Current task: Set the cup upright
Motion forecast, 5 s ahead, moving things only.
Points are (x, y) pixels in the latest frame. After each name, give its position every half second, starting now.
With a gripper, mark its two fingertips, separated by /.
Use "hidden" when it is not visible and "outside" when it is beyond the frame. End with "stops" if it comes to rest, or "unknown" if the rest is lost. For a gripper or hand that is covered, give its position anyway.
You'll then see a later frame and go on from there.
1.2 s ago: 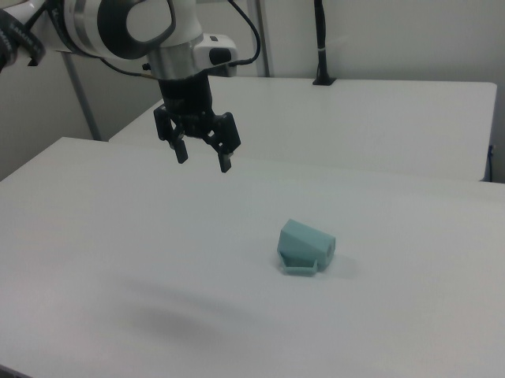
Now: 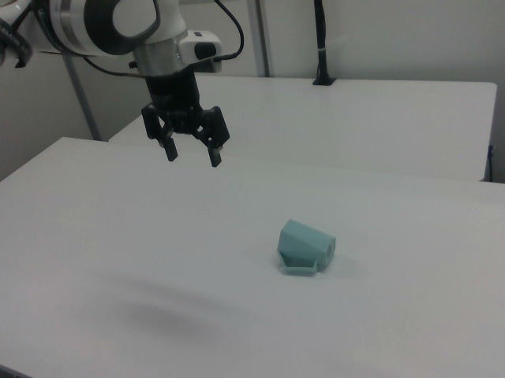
teal hexagonal cup: (305, 246) (305, 246) (305, 246) (305, 246) (305, 246) (305, 246) (305, 246) (305, 246) (306, 247) (296, 239) (272, 218)
gripper: (214, 162)/(174, 157) (217, 162)/(177, 158) (225, 163)/(193, 163) (240, 175)/(217, 188) (253, 184)/(237, 206) (268, 200)/(257, 224) (288, 207)/(279, 233) (297, 218)/(291, 237) (305, 228)/(304, 230) (306, 224)/(305, 225) (292, 193)/(291, 194)

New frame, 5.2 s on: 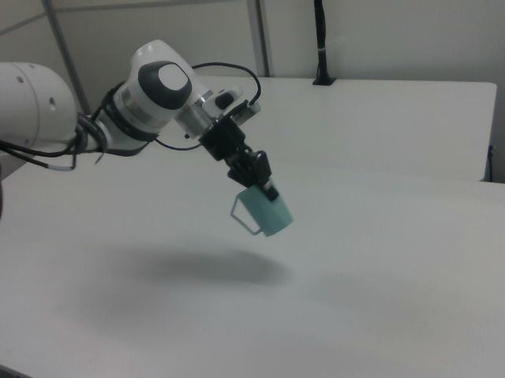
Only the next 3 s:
teal hexagonal cup: (264, 211) (217, 225) (198, 235) (201, 240) (203, 245) stops
gripper: (273, 197)/(272, 197) (214, 220)/(212, 220) (212, 239)/(211, 238) (217, 248)/(216, 247) (220, 257)/(210, 249) (224, 237)/(200, 219) (225, 183)/(198, 167)

